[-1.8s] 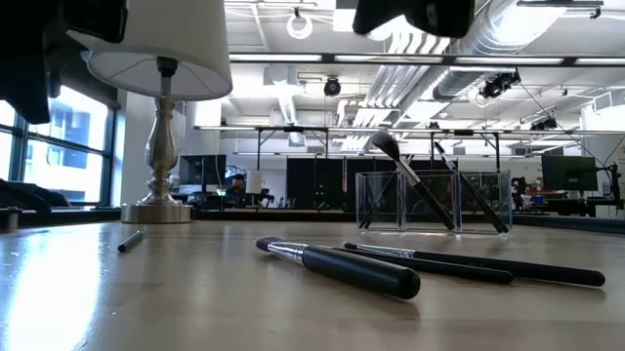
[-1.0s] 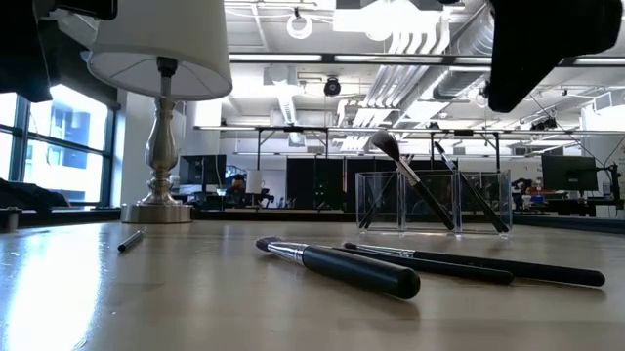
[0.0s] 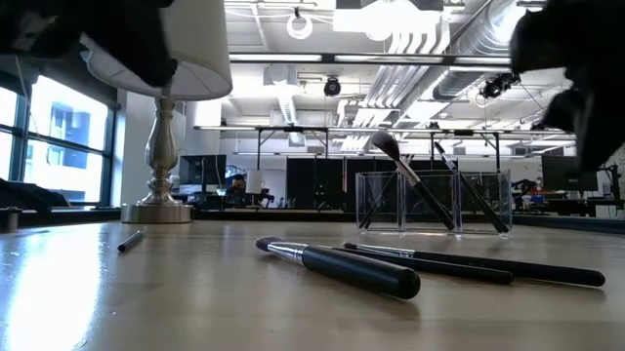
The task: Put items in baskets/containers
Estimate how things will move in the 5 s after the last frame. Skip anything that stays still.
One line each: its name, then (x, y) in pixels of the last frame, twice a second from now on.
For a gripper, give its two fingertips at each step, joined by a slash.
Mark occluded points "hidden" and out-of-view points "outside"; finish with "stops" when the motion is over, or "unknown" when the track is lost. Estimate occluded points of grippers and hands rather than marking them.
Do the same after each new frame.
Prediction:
thick black makeup brush: (338, 267) (338, 267) (338, 267) (338, 267) (326, 268) (277, 272) (248, 178) (261, 106) (318, 124) (332, 84) (370, 114)
robot's left gripper: (163, 82)/(164, 82) (289, 117)/(289, 117) (289, 169)/(309, 165) (278, 206)/(310, 201) (279, 292)/(318, 287) (250, 308)/(263, 309) (269, 150)/(277, 149) (252, 113)/(258, 112) (322, 117)/(324, 113) (337, 78)/(338, 76) (373, 106)/(374, 104)
robot's right gripper: (588, 168)/(588, 168) outside outside outside outside outside outside outside (550, 156)/(550, 156) (505, 141)/(505, 141) (494, 135)/(494, 135)

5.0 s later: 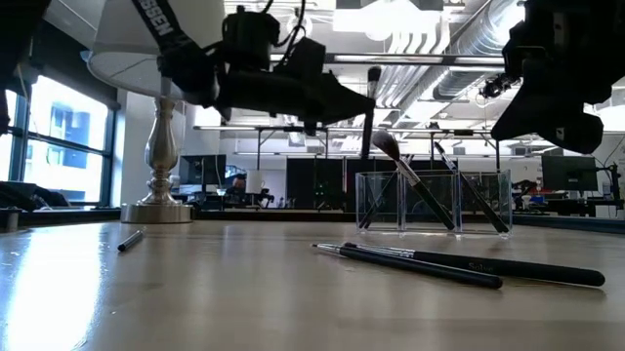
thick black makeup brush: (370, 114) (374, 154) (373, 178) (374, 183) (384, 186) stops
robot's left gripper: (373, 106)/(374, 104) (381, 145)/(383, 142) (374, 166)/(377, 163) (372, 170)/(377, 164) (369, 140)/(378, 128) (354, 96)/(367, 86) (386, 57)/(386, 56) (273, 95)/(273, 95) (198, 228)/(198, 228) (206, 214)/(206, 214) (230, 169)/(230, 169)
robot's right gripper: (494, 135)/(494, 135) (493, 135)/(493, 135) (490, 134)/(490, 134) (490, 134)/(490, 134) (490, 134)/(490, 134) (492, 134)/(492, 134) (540, 140)/(540, 140) (525, 136)/(525, 136) (461, 93)/(461, 93) (439, 165)/(439, 165) (514, 144)/(514, 144)

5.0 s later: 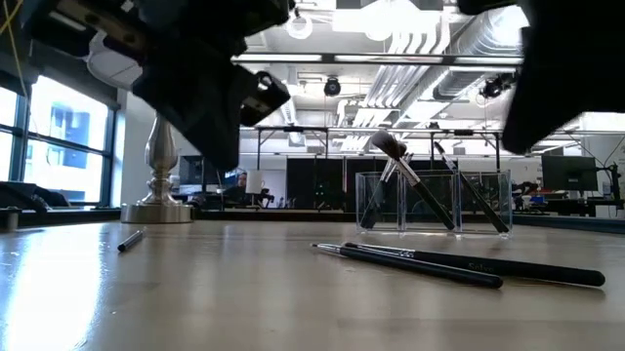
long black blending brush: (475, 264) (475, 264) (475, 264) (473, 263) (466, 259) (454, 255) (431, 250) (426, 250) (422, 250) (419, 249) (414, 232)
robot's left gripper: (230, 169)/(230, 169) (257, 163)/(257, 163) (277, 169)/(277, 169) (281, 170)/(281, 170) (307, 159)/(307, 159) (308, 219)/(298, 222) (334, 227)/(324, 232) (333, 244)/(323, 249) (341, 240)/(332, 245) (326, 252)/(325, 252) (320, 250)/(320, 250)
robot's right gripper: (514, 144)/(514, 144) (586, 200)/(586, 200) (541, 237)/(534, 240) (536, 272)/(526, 267) (501, 285)/(501, 283) (487, 277)/(488, 276) (466, 269)/(467, 268) (457, 267)/(458, 266) (454, 266)/(455, 265) (450, 264)/(452, 264) (441, 163)/(447, 168)

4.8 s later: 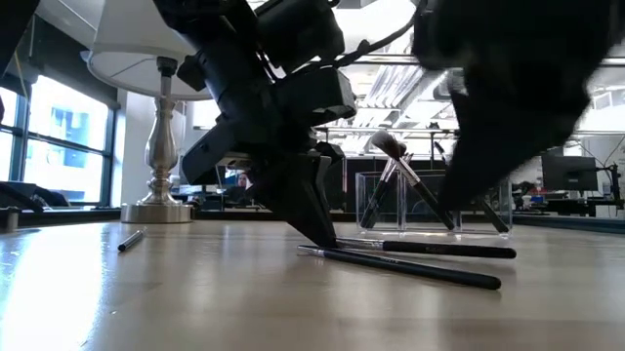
long black blending brush: (418, 248) (407, 208) (397, 174) (392, 164) (414, 142) (438, 120) (452, 115) (460, 118) (463, 123) (476, 107) (479, 86)
robot's left gripper: (324, 254)/(323, 254) (316, 213)/(316, 213) (316, 160)/(316, 160) (308, 155)/(308, 155) (339, 129)/(339, 129) (356, 113)/(356, 113) (358, 110)/(358, 110) (370, 113)/(372, 102) (354, 79)/(354, 68) (356, 93)/(357, 85) (377, 98)/(382, 91)
robot's right gripper: (441, 207)/(445, 208) (449, 157)/(453, 164) (411, 106)/(413, 111) (415, 124)/(416, 130) (420, 135)/(415, 135) (442, 148)/(434, 145) (449, 150)/(448, 150) (455, 150)/(455, 150) (462, 180)/(464, 182) (462, 101)/(462, 103) (449, 97)/(448, 99)

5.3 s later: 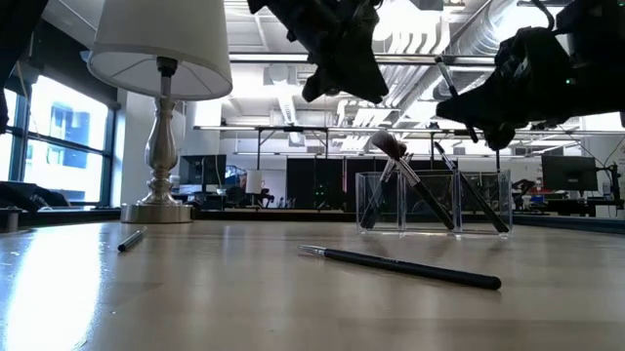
long black blending brush: (457, 98) (455, 132) (473, 189) stops
thin black makeup brush: (132, 240) (132, 240) (132, 240) (132, 240) (132, 240) (132, 240) (132, 240) (132, 240) (132, 240) (129, 239) (118, 239)
robot's left gripper: (379, 103)/(385, 96) (378, 105)/(384, 98) (378, 105)/(384, 98) (341, 129)/(348, 124) (246, 144)/(253, 144) (151, 171)/(163, 170) (126, 211)/(138, 211) (138, 221)/(151, 220) (141, 231)/(153, 231) (136, 241)/(148, 241) (143, 241)/(144, 241)
robot's right gripper: (436, 107)/(436, 108) (437, 144)/(437, 145) (437, 143)/(436, 146) (423, 95)/(423, 96) (419, 106)/(419, 106) (424, 102)/(424, 102) (428, 103)/(428, 103) stops

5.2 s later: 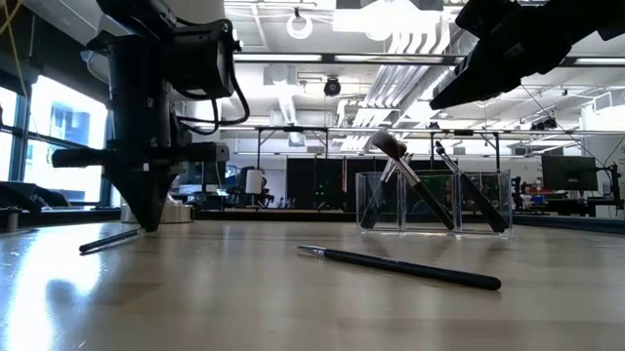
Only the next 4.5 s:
thin black makeup brush: (115, 240) (205, 175) (288, 114) (357, 73) (411, 75) (426, 119) (429, 159) (444, 180) stops
robot's left gripper: (153, 229)/(153, 229) (225, 176)/(225, 176) (318, 81)/(318, 81) (358, 33)/(358, 33) (417, 16)/(417, 16) (425, 78)/(425, 78) (431, 103)/(432, 102) (428, 105)/(434, 101) (414, 47)/(420, 41) (365, 85)/(365, 85)
robot's right gripper: (430, 105)/(430, 105) (430, 105)/(429, 105) (430, 105)/(430, 105) (449, 82)/(449, 82) (465, 69)/(465, 69) (471, 75)/(471, 75) (471, 77)/(471, 77) (470, 77)/(470, 77) (470, 77)/(470, 77) (461, 65)/(461, 65)

